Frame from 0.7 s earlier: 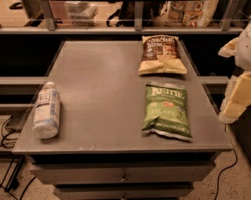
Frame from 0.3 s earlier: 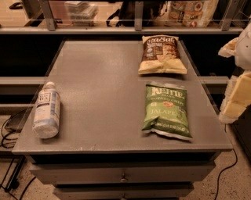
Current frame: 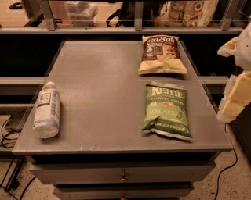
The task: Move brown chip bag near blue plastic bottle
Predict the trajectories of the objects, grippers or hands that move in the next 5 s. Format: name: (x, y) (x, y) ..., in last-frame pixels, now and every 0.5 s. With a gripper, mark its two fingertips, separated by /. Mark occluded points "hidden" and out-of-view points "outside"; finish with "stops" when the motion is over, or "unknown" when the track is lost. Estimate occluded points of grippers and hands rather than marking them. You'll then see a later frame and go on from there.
robot gripper: (223, 118)/(219, 52) (207, 109)/(210, 49) (197, 101)/(204, 46) (189, 93)/(200, 43) (182, 87)/(199, 43) (171, 77)/(193, 42) (163, 72)/(187, 43) (160, 71)/(181, 44) (160, 70)/(177, 45) (163, 67)/(172, 50) (168, 61)/(170, 56)

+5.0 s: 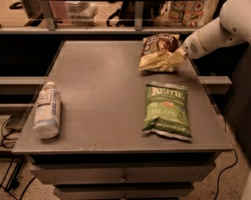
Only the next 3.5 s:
brown chip bag: (161, 53) (157, 50) (149, 50) (140, 53) (130, 56) (115, 65) (100, 74) (90, 80)
robot gripper: (168, 61)/(170, 56) (164, 48)/(165, 43) (156, 44)/(157, 39) (146, 45)/(146, 40) (136, 46)/(135, 41) (120, 54)/(120, 49) (105, 63)/(105, 57) (95, 69)/(95, 63)

